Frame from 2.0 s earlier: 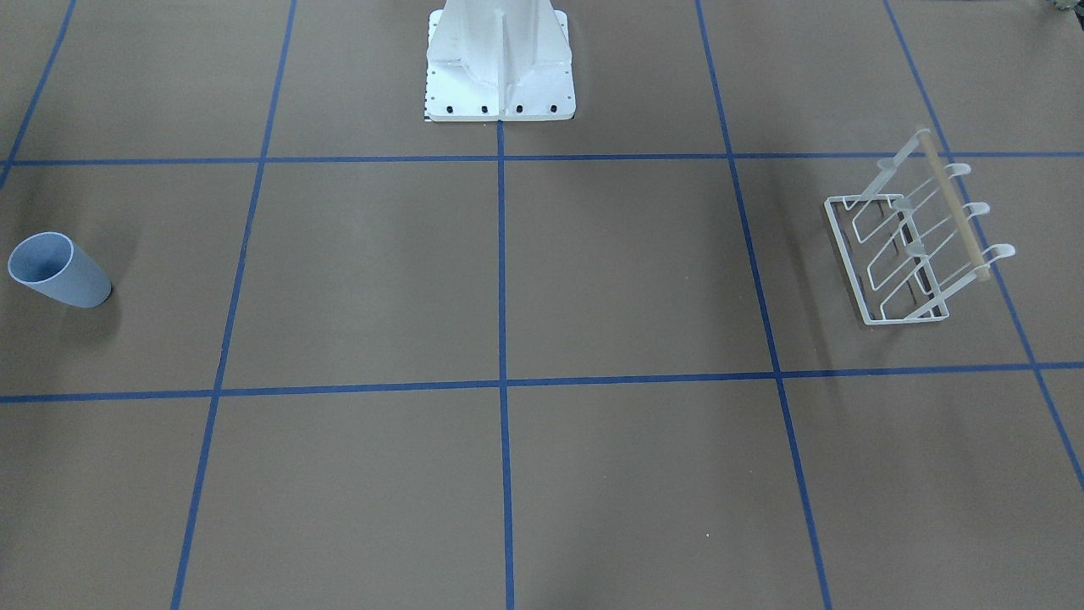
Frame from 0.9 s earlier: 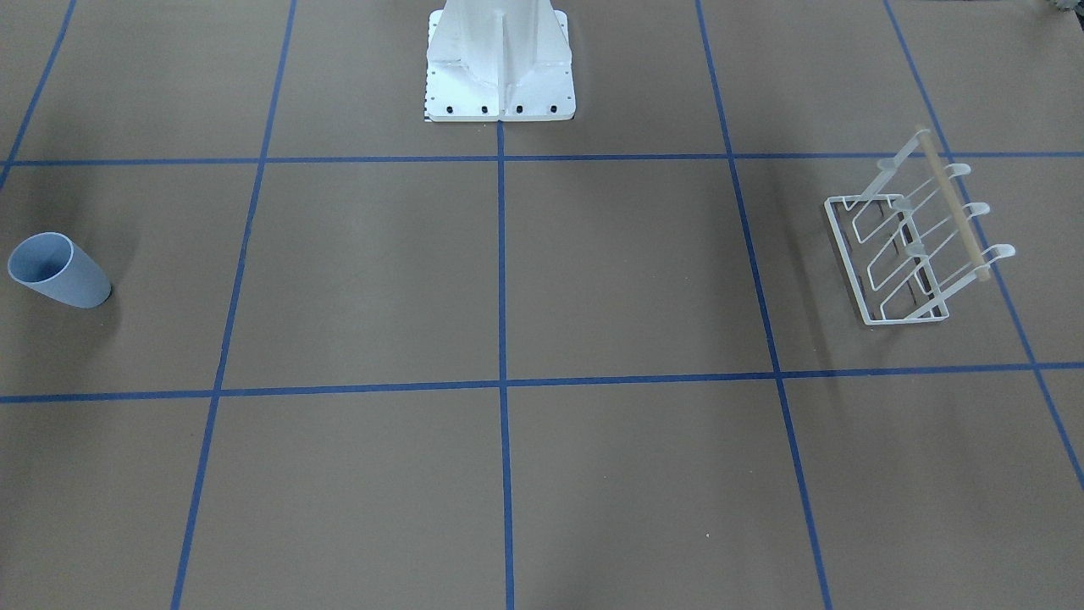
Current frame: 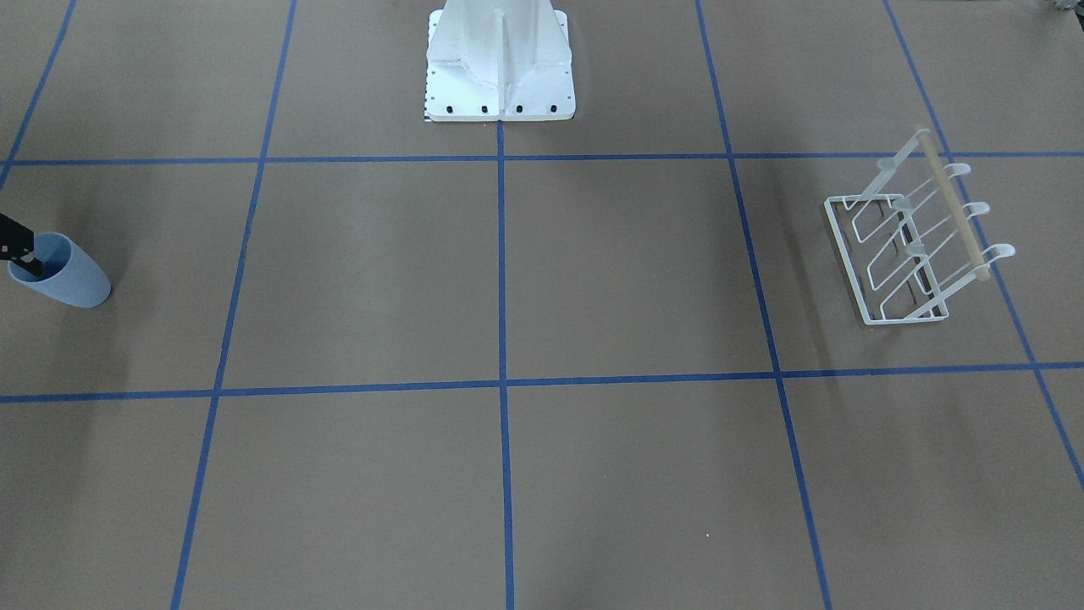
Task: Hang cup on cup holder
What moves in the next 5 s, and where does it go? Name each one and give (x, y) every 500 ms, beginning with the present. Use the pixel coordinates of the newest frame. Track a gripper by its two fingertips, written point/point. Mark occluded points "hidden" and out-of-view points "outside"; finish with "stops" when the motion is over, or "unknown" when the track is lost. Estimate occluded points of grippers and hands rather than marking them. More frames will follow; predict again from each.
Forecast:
light blue cup: (61, 271) (61, 271) (71, 275) (90, 283) (108, 291) (119, 301) (144, 304) (264, 253) (372, 195) (429, 117) (486, 39)
robot's left gripper: outside outside outside outside outside outside outside (1013, 267)/(964, 237) (802, 217)/(765, 169) (689, 145)/(665, 84) (589, 73)/outside
robot's right gripper: (44, 275)/outside (46, 268)/outside (41, 278)/(29, 282) (26, 271)/(23, 272) (62, 298)/(60, 300) (85, 318)/(82, 320) (100, 314)/(96, 316) (233, 275)/(230, 277) (334, 218)/(332, 221) (382, 149)/(380, 152) (445, 70)/(444, 74)

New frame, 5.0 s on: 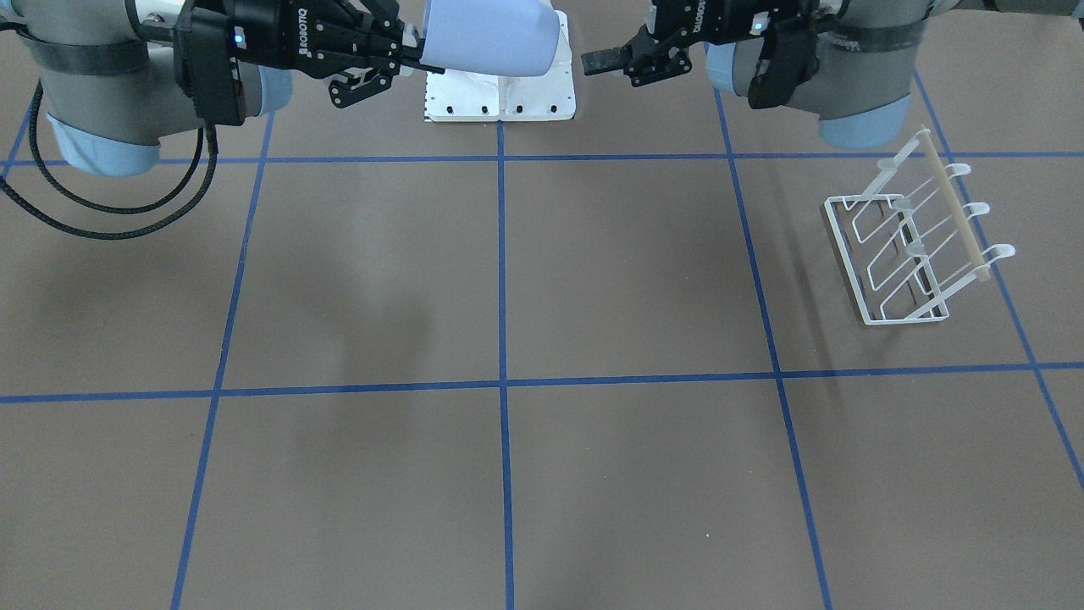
light blue cup: (490, 34) (498, 16) (505, 3) (508, 2) (510, 2) (512, 9) (513, 16) (517, 24) (537, 50) (557, 75) (635, 84)
robot's left gripper: (584, 68)/outside (552, 37)/outside (545, 30)/outside (536, 20)/outside (533, 9)/outside (535, 12)/outside (538, 17)/outside (540, 50)/outside (536, 69)/(516, 15) (590, 83)/(548, 40) (718, 88)/(663, 62)
robot's right gripper: (448, 65)/(447, 69) (470, 23)/(470, 27) (471, 18)/(471, 22) (474, 19)/(474, 24) (476, 16)/(475, 25) outside/(459, 60) (383, 34)/(372, 113) (183, 157)/(158, 206) (7, 232)/outside outside outside

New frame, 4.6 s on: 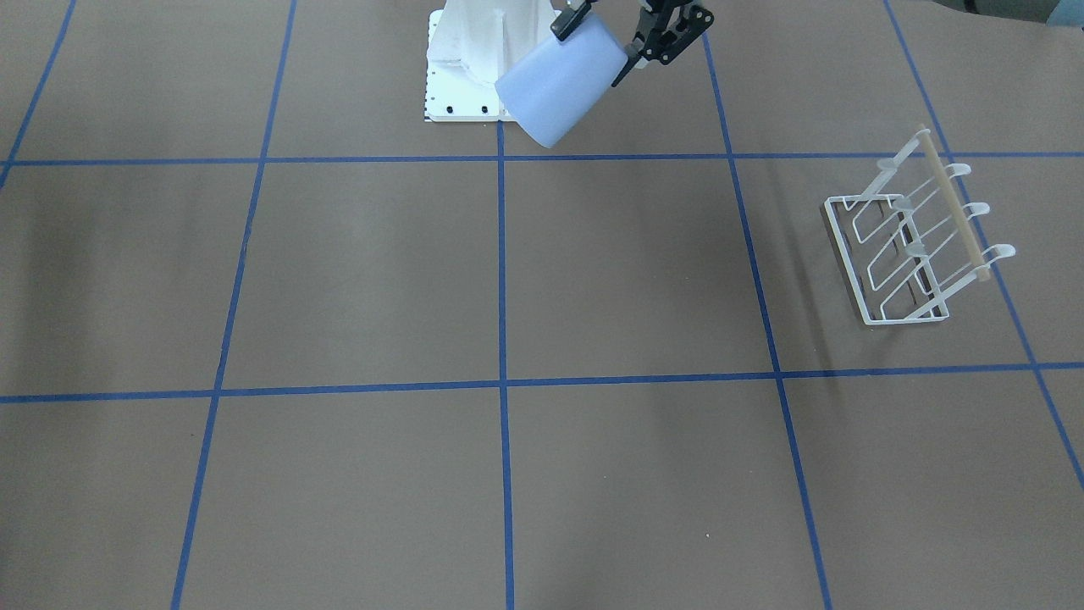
light blue cup: (561, 80) (654, 85) (747, 90) (834, 100) (880, 143) (926, 186) (962, 224) (969, 246) (969, 253) (962, 248) (950, 250)
robot's left gripper: (612, 85)/(566, 46) (745, 84)/(688, 62) (828, 77)/(763, 67) (880, 86)/(815, 81) (923, 154)/(859, 150) (983, 177)/(920, 169) (1012, 224)/(952, 213) (1018, 247)/(961, 238) (1016, 242)/(960, 234) (1005, 235)/(951, 229) (993, 233)/(941, 227)

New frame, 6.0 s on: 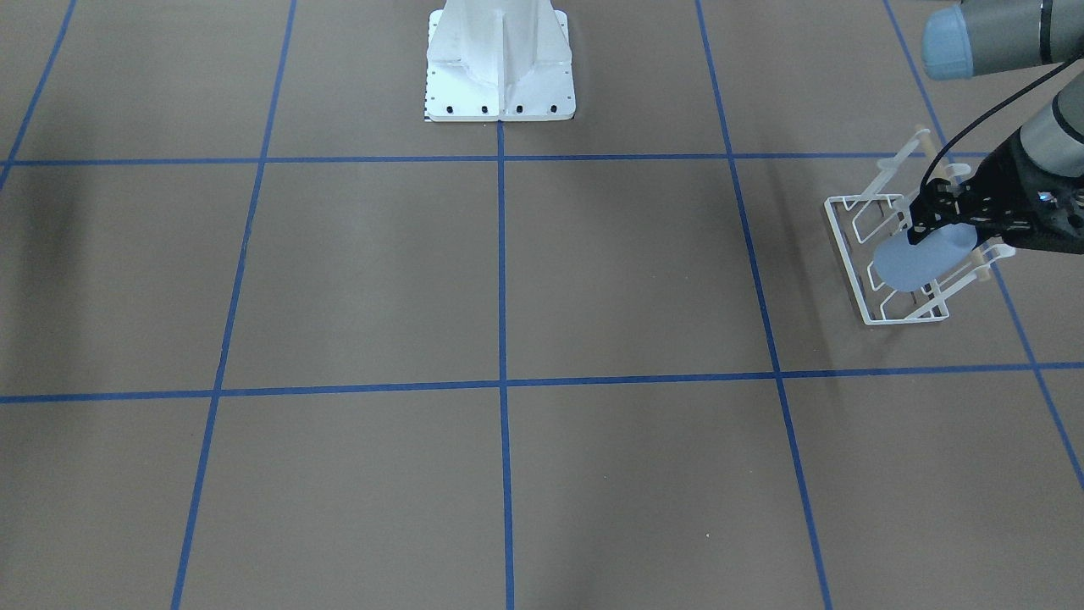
light blue cup: (923, 256) (905, 266) (891, 272) stops
robot's left gripper: (963, 244)/(913, 239) (957, 262)/(905, 257) (965, 269)/(896, 261) (999, 277)/(922, 268) outside outside outside outside stops

